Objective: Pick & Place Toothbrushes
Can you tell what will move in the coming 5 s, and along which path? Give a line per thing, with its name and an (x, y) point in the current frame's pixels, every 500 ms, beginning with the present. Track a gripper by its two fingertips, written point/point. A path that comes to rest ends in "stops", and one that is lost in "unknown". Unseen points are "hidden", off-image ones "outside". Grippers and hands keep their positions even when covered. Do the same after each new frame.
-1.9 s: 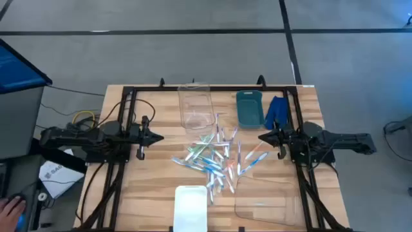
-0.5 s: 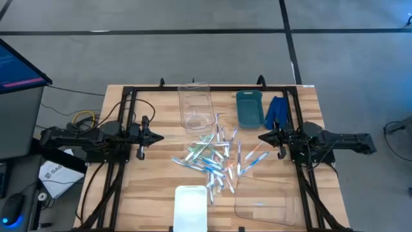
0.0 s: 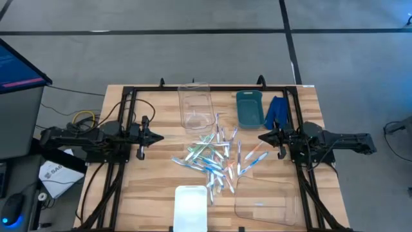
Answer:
robot's left gripper: (164, 138)/(164, 138) (164, 138)/(164, 138) (164, 138)/(164, 138) (164, 138)/(164, 138) (160, 132)/(160, 132) (166, 136)/(166, 136) (167, 129)/(167, 129) (172, 119)/(172, 119) (201, 129)/(201, 129) (215, 140)/(215, 140) (218, 142)/(217, 149)
robot's right gripper: (258, 137)/(258, 137) (258, 137)/(258, 137) (258, 137)/(258, 137) (258, 137)/(258, 137) (258, 137)/(258, 137) (259, 133)/(259, 133) (287, 116)/(287, 116) (266, 115)/(266, 115) (235, 126)/(235, 126) (237, 127)/(237, 127) (238, 127)/(238, 127)

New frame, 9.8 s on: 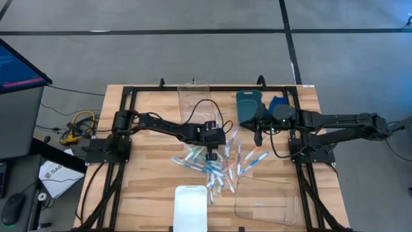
gray and white toothbrush: (214, 141) (212, 140) (211, 139) (207, 142) (204, 146) (202, 148) (202, 148) (203, 148) stops
robot's left gripper: (218, 141)/(218, 142) (220, 143)/(220, 143) (209, 137)/(209, 137) (206, 142)/(206, 142) (205, 146)/(205, 146) (204, 149)/(204, 150) (204, 149)/(204, 150) (205, 148)/(205, 149) (207, 147)/(206, 148) (207, 147)/(206, 148) (209, 139)/(208, 143)
robot's right gripper: (240, 124)/(240, 124) (239, 126)/(239, 126) (230, 134)/(230, 134) (221, 142)/(221, 137) (215, 150)/(214, 138) (213, 155)/(211, 142) (201, 157)/(199, 145) (200, 156)/(198, 144) (200, 153)/(199, 148) stops

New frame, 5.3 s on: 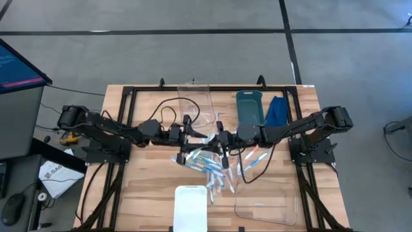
gray and white toothbrush: (205, 144) (213, 140) (226, 139) (242, 134) (254, 92) (253, 87) (250, 94) (249, 100) (250, 106) stops
robot's left gripper: (208, 137)/(207, 144) (208, 136)/(207, 146) (208, 127)/(208, 136) (208, 130)/(208, 138) (208, 130)/(208, 139) (208, 131)/(208, 139) (208, 133)/(208, 141) stops
robot's right gripper: (201, 148)/(201, 147) (211, 139)/(211, 139) (224, 138)/(224, 137) (237, 138)/(237, 137) (252, 89)/(252, 88) (254, 91)/(254, 90) (252, 99)/(253, 98) (251, 106)/(252, 105) (252, 109)/(252, 109) stops

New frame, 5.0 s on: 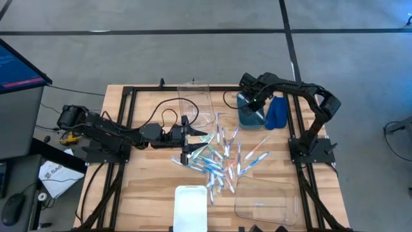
robot's left gripper: (208, 135)/(208, 143) (208, 135)/(208, 143) (208, 135)/(208, 143) (208, 135)/(208, 143) (208, 137)/(208, 145) (208, 140)/(208, 148) (208, 141)/(208, 150) (206, 157)/(204, 165) (191, 161)/(190, 168) (186, 161)/(185, 168) (190, 165)/(188, 172)
robot's right gripper: (253, 111)/(254, 111) (252, 111)/(254, 110) (249, 111)/(254, 108) (241, 96)/(244, 93) (231, 109)/(233, 105) (230, 138)/(231, 134) (230, 135)/(230, 134) (243, 146)/(243, 145) (241, 143)/(241, 142) (241, 143)/(241, 142) (237, 139)/(237, 138)

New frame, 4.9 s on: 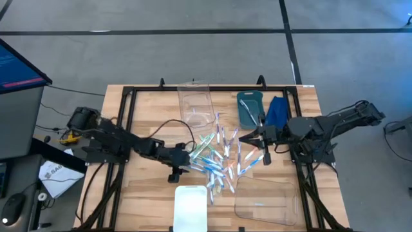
light blue toothbrush: (189, 165) (188, 161) (188, 158) (185, 157) (191, 182) (194, 198) (193, 200) (193, 201) (192, 203) (191, 207) (189, 211)
blue and white toothbrush: (200, 165) (203, 162) (206, 160) (208, 157) stops
robot's left gripper: (190, 166)/(189, 172) (190, 164)/(189, 170) (190, 163)/(190, 163) (187, 160)/(187, 160) (196, 196)/(196, 196) (195, 198)/(195, 198) (193, 203)/(193, 203) (194, 202)/(194, 202) (192, 204)/(193, 204) (189, 203)/(194, 206) (193, 186)/(196, 192)
robot's right gripper: (239, 140)/(239, 139) (236, 136)/(236, 135) (236, 136)/(236, 135) (236, 136)/(236, 135) (237, 137)/(237, 136) (236, 135)/(236, 134) (235, 121)/(235, 120) (235, 109)/(235, 108) stops

